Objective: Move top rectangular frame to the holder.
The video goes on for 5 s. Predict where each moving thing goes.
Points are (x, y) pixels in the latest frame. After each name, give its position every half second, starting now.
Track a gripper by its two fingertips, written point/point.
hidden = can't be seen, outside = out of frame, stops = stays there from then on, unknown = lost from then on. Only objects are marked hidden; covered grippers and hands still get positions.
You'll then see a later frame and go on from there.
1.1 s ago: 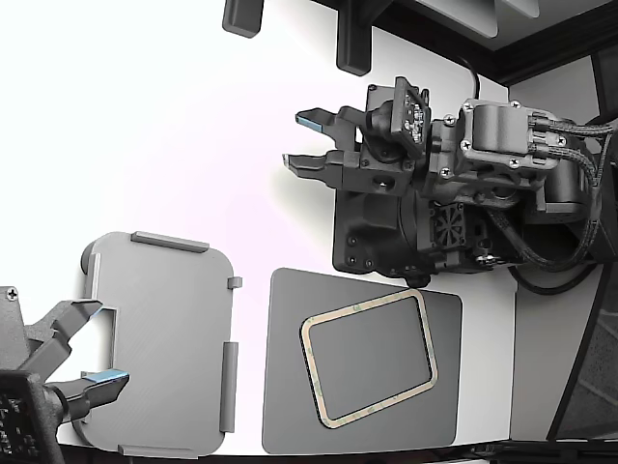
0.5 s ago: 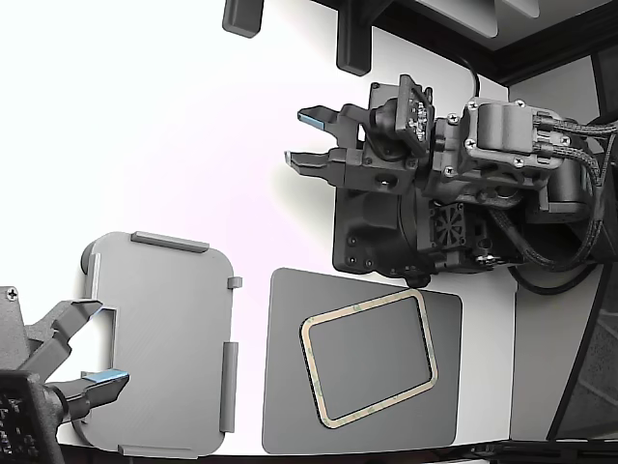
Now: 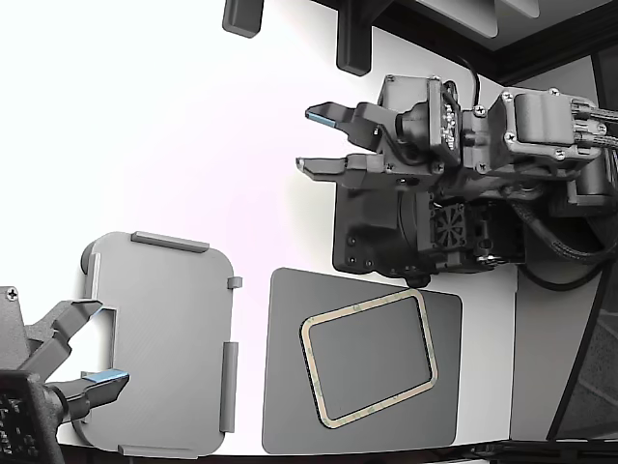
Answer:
rectangular frame with tan adhesive: (371, 355) (371, 355) (371, 355) (371, 355) (371, 355) (371, 355) (371, 355) (371, 355) (372, 354) (375, 369) (323, 367)
right gripper: (306, 114)/(296, 161) (321, 275)/(308, 269) (335, 380)/(319, 358) (330, 413)/(317, 395) (334, 414)/(318, 404) (330, 408)/(313, 400) (329, 402)/(314, 396) (328, 399)/(316, 395) (324, 396)/(317, 394) (324, 405)/(318, 402) (284, 361)/(279, 360)

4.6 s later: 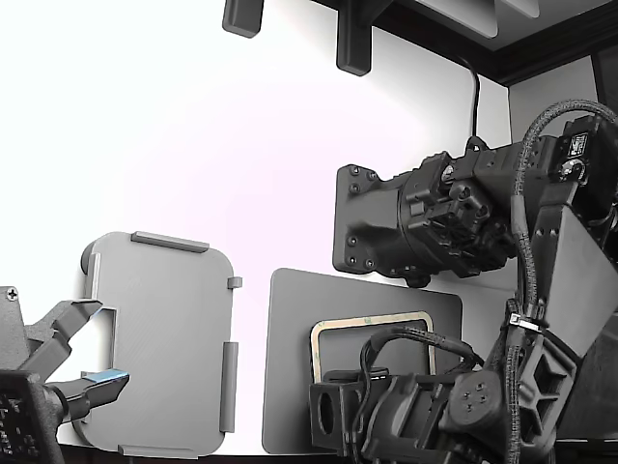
rectangular frame with tan adhesive: (376, 373) (310, 365) (244, 357) (188, 350) (175, 348) (172, 347) (173, 347) (170, 346) (167, 346) (164, 346) (161, 346)
right gripper: (324, 407)/(319, 404) (274, 349)/(269, 349) (224, 292)/(219, 294) (180, 246)/(176, 251) (165, 247)/(162, 252) (160, 245)/(157, 250) (159, 246)/(156, 251) (156, 246)/(154, 250) (152, 246)/(149, 250) (154, 238)/(149, 247) (156, 231)/(150, 243)

